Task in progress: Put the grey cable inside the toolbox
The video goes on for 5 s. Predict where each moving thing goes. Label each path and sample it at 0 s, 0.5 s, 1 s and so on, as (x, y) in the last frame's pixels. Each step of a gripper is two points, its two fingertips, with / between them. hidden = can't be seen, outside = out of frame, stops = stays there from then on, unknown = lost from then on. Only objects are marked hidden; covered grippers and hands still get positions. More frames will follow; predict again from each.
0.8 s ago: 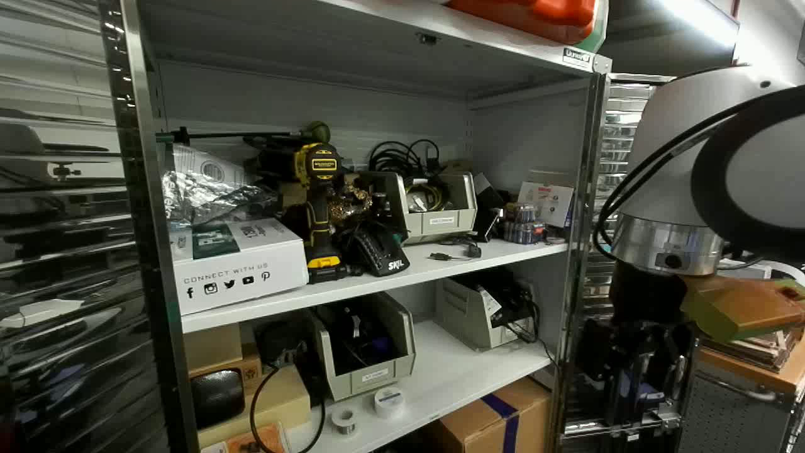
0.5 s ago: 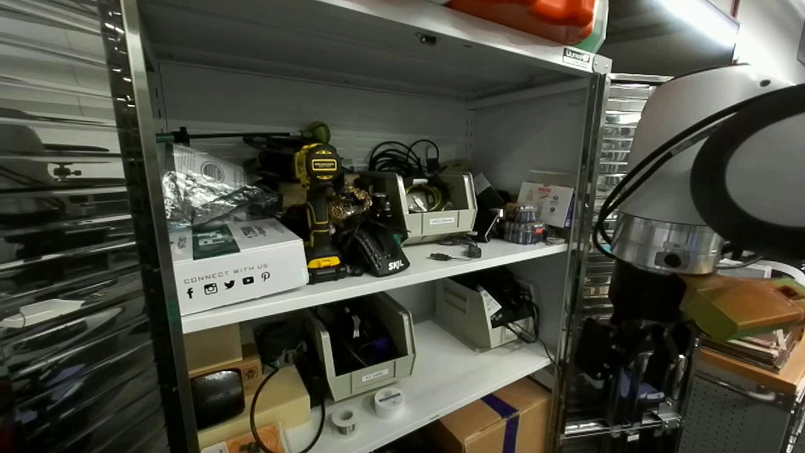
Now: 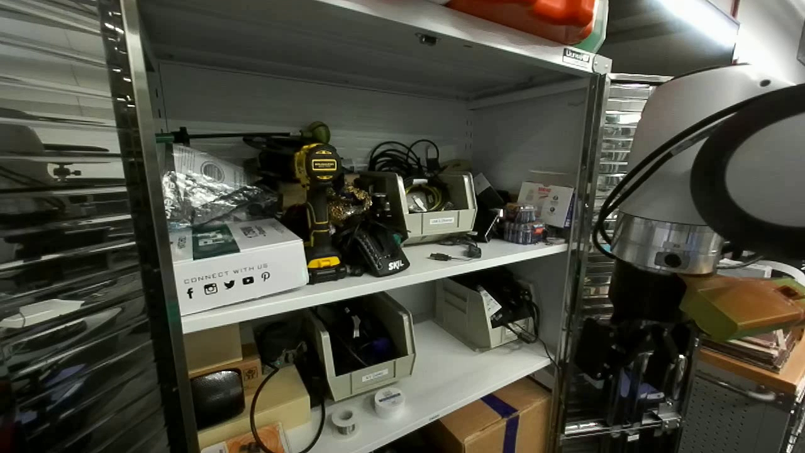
gripper: (647, 384)/(595, 400) (647, 384)/(595, 400) (647, 384)/(595, 400) (632, 373)/(580, 387) (583, 329)/(537, 339) (551, 281)/(506, 280) (524, 257)/(482, 251) (500, 245)/(461, 240) (508, 246)/(470, 243) (496, 247)/(458, 243) (489, 255)/(456, 252)

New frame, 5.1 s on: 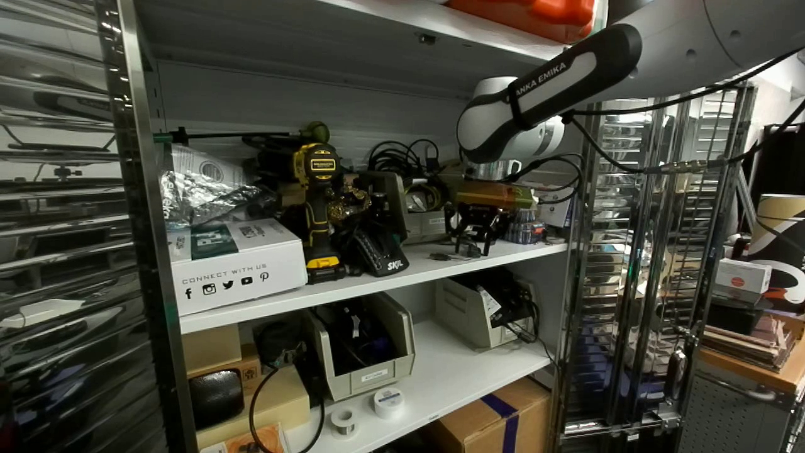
grey cable with plug: (458, 253) (457, 253) (461, 242) (465, 229) (455, 216) (436, 201) (426, 200) stops
gripper: (485, 254)/(458, 252) (478, 254)/(463, 253) (483, 250)/(468, 250) (496, 223)/(481, 223) (483, 198)/(469, 196) (458, 168)/(444, 166) (441, 171)/(428, 170) (434, 188)/(415, 188) (441, 164)/(405, 163) (473, 183)/(433, 180) (533, 248)/(486, 245)

